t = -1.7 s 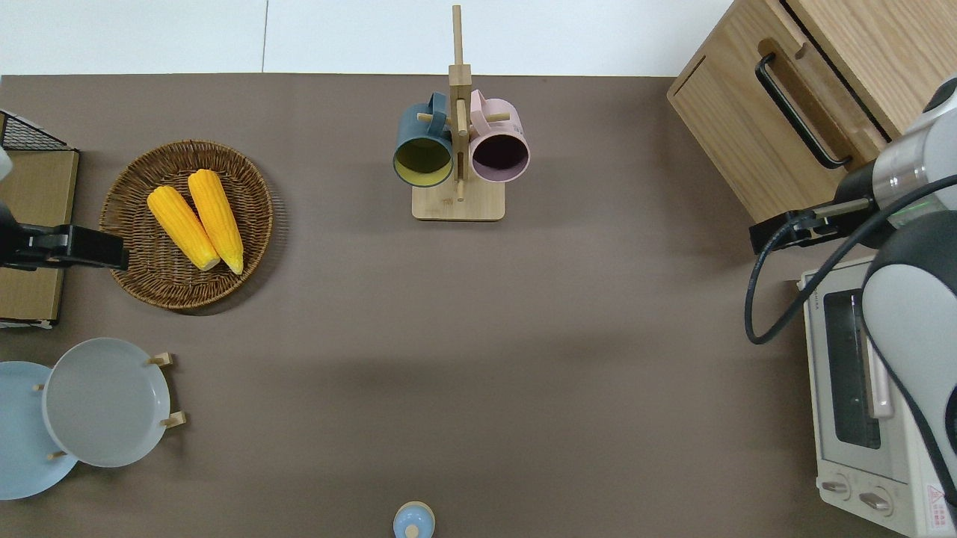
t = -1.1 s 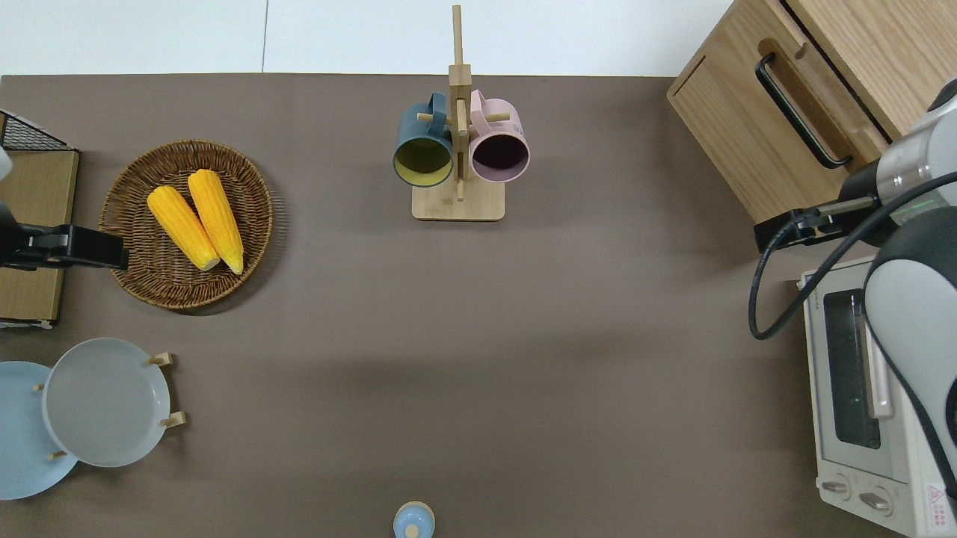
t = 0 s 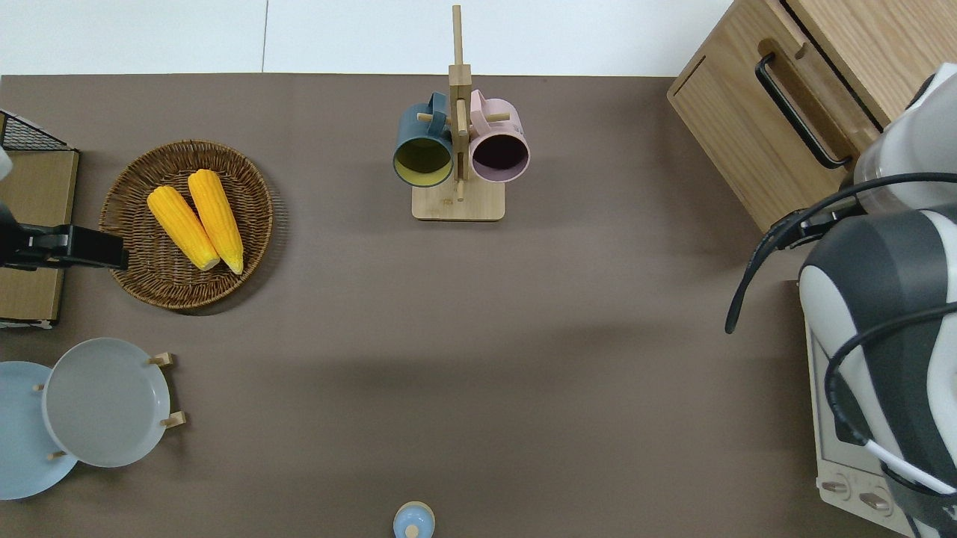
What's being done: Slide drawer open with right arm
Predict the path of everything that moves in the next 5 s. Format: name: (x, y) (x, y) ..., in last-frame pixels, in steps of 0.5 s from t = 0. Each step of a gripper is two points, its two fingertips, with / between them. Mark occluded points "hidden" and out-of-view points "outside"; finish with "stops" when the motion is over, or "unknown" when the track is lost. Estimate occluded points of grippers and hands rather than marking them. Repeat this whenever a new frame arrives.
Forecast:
right gripper: (778, 245)/(773, 230) (801, 213)/(790, 204) (827, 176)/(813, 167) (852, 134)/(842, 117) (824, 121)/(815, 106) (820, 115)/(812, 104) (817, 110)/(809, 101) (819, 108)/(812, 100) (820, 107)/(814, 99) (815, 113)/(809, 106) (801, 122)/(795, 114)

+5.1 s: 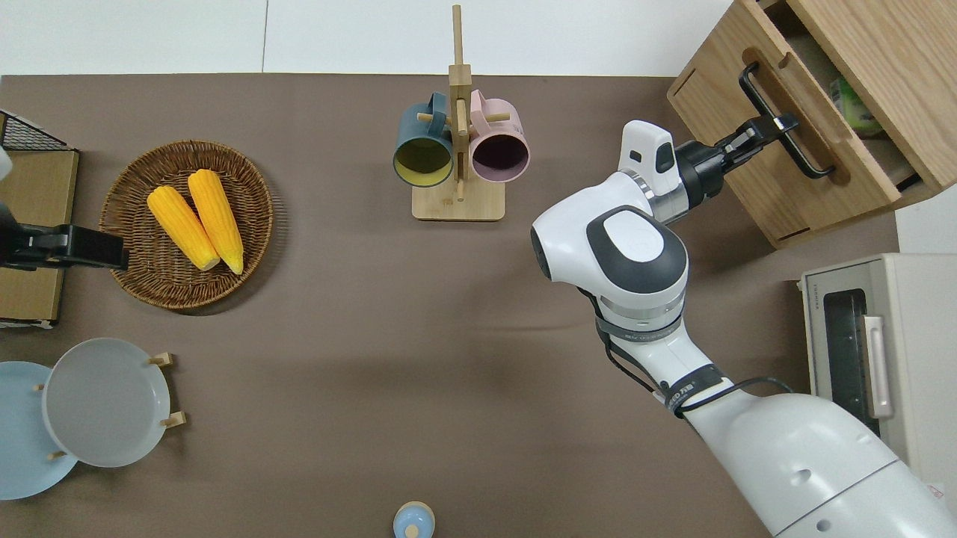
wooden drawer with black handle: (885, 72) (848, 93) (812, 115) (780, 135) (755, 150) (747, 156) (740, 160) stops
small green carton: (858, 106) (823, 128) (788, 149) (758, 167) (735, 182) (727, 187) (720, 192) stops
right gripper: (797, 124)/(791, 117) (757, 146)/(751, 139) (718, 169)/(712, 161) (682, 190)/(676, 182) (657, 207)/(651, 198) (647, 213)/(641, 205) (636, 218)/(630, 209) (627, 219)/(621, 208) (624, 225)/(618, 215) (611, 245)/(605, 234) (624, 258)/(618, 241)

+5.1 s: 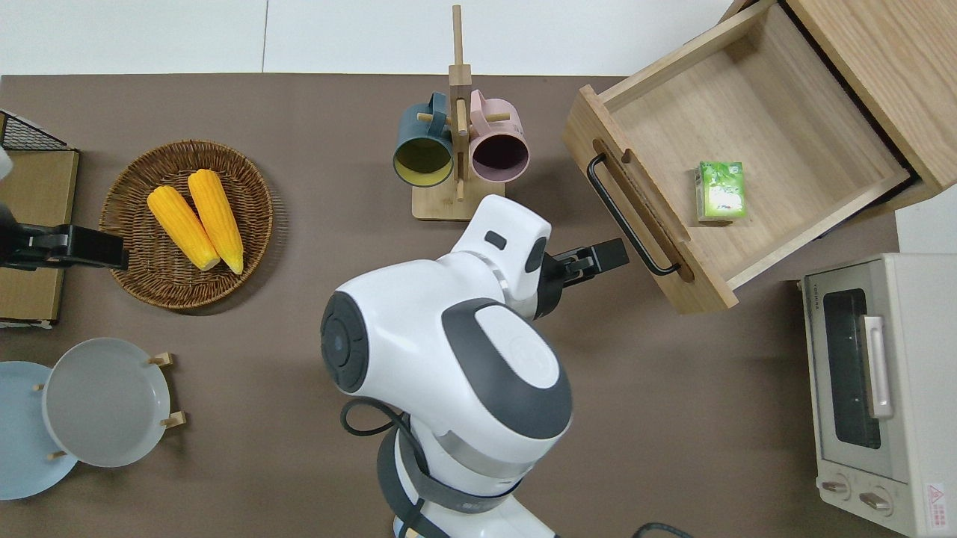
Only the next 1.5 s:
right gripper: (627, 260)/(621, 242) (653, 266)/(644, 253) (658, 268)/(652, 252) (709, 262)/(705, 244)

